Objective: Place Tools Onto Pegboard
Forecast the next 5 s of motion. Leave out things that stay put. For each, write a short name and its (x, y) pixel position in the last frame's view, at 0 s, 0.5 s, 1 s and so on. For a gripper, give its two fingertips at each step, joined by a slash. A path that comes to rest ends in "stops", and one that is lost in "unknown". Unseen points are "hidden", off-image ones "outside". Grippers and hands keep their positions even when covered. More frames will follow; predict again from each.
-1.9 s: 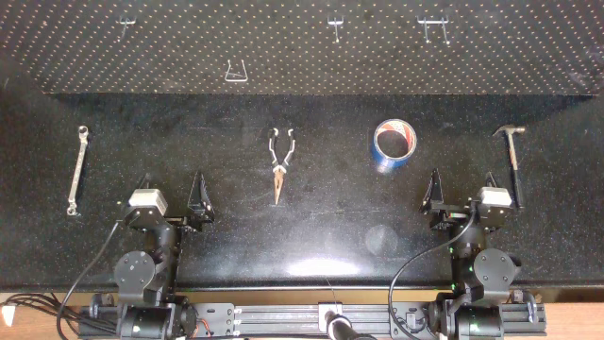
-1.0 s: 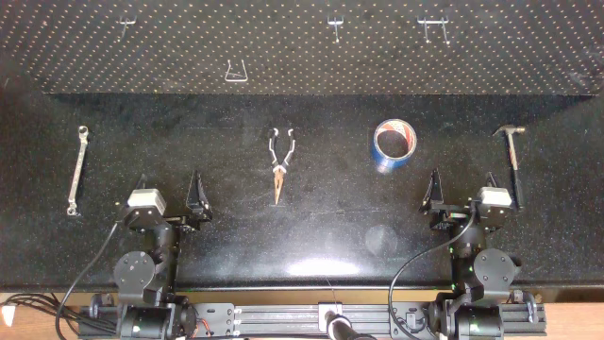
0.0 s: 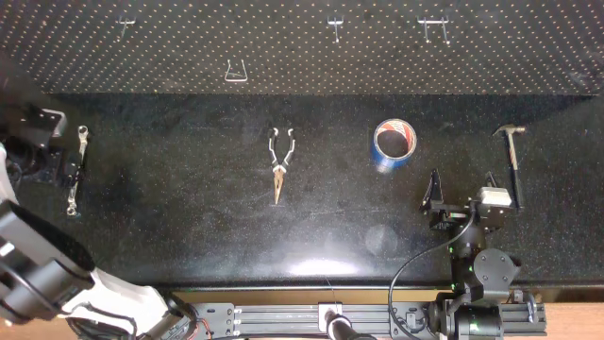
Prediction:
silver ring wrench: (77, 171) (77, 171) (83, 171) (111, 172) (131, 127) (134, 91) (135, 83) (132, 82) (134, 76) (138, 66) (142, 56)
robot's left gripper: (30, 164)/(79, 172) (57, 182)/(102, 179) (86, 183)/(86, 183) (104, 160)/(105, 161) (128, 126)/(129, 125) (147, 102)/(147, 102) (143, 97)/(144, 97) (136, 94)/(137, 94) (139, 87)/(139, 87) (151, 133)/(197, 130) (256, 144)/(302, 141)

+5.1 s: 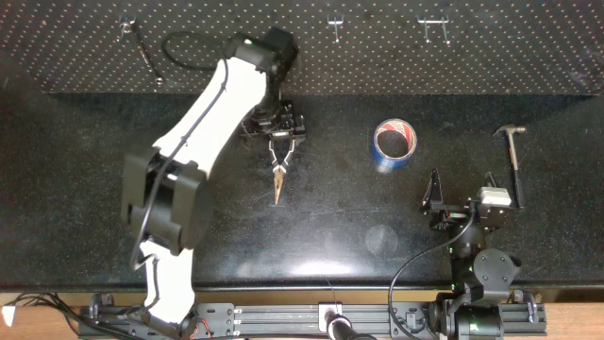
needle-nose pliers: (280, 162) (280, 162) (280, 162) (280, 162) (280, 162) (277, 160) (258, 147) (240, 135) (202, 79) (216, 50) (228, 53)
robot's left gripper: (252, 147)/(297, 142) (260, 135)/(303, 136) (261, 145)/(303, 147) (262, 148)/(304, 147) (262, 152)/(304, 147) (265, 148)/(302, 145) (271, 146)/(295, 144) (266, 143)/(290, 141) (163, 55)/(191, 42) (204, 30)/(233, 26) (211, 29)/(239, 26)

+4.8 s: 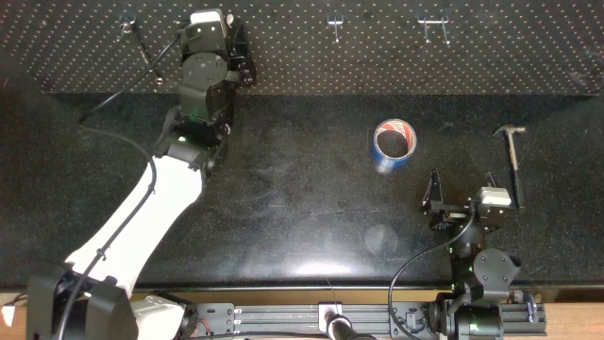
needle-nose pliers: (226, 48) (231, 60) (236, 72) stops
robot's left gripper: (211, 28)/(240, 24) (212, 44)/(240, 41) (203, 49)/(251, 43) (143, 154)/(197, 159) (151, 171)/(203, 175) stops
robot's right gripper: (433, 169)/(482, 172) (433, 169)/(482, 172) (433, 169)/(482, 172) (433, 169)/(482, 173) (433, 169)/(482, 172) (432, 171)/(481, 174) (353, 141)/(394, 144) (345, 127)/(386, 134) (344, 131)/(379, 136) (347, 134)/(377, 137) (339, 122)/(379, 122)

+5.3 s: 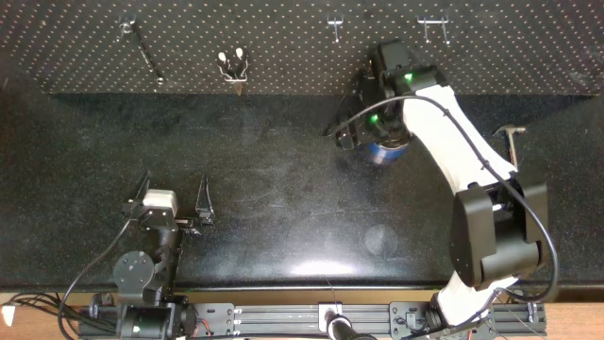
blue tape roll: (388, 138) (387, 139) (372, 112) (354, 82) (336, 52) (322, 34) (323, 33) (328, 37) (333, 40) stops
robot's right gripper: (334, 136)/(372, 133) (338, 144)/(373, 140) (347, 113)/(348, 113) (319, 73)/(321, 73) (304, 44)/(306, 44) (294, 18)/(296, 18) (287, 21)/(301, 24) (272, 20)/(290, 22) (286, 56)/(303, 60) (509, 183)/(541, 204) (502, 172)/(540, 170)

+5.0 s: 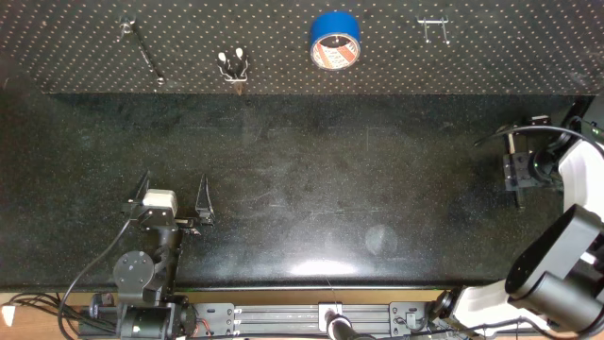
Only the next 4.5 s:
claw hammer with black grip: (513, 163) (513, 163) (502, 147) (472, 107) (443, 67) (432, 51) stops
robot's right gripper: (502, 172)/(540, 170) (494, 179)/(528, 178) (514, 177)/(516, 177) (447, 126)/(449, 126) (426, 83)/(428, 83) (401, 78)/(438, 73) (435, 171)/(488, 169) (419, 220)/(464, 222) (417, 174)/(467, 169) (422, 172)/(472, 169)

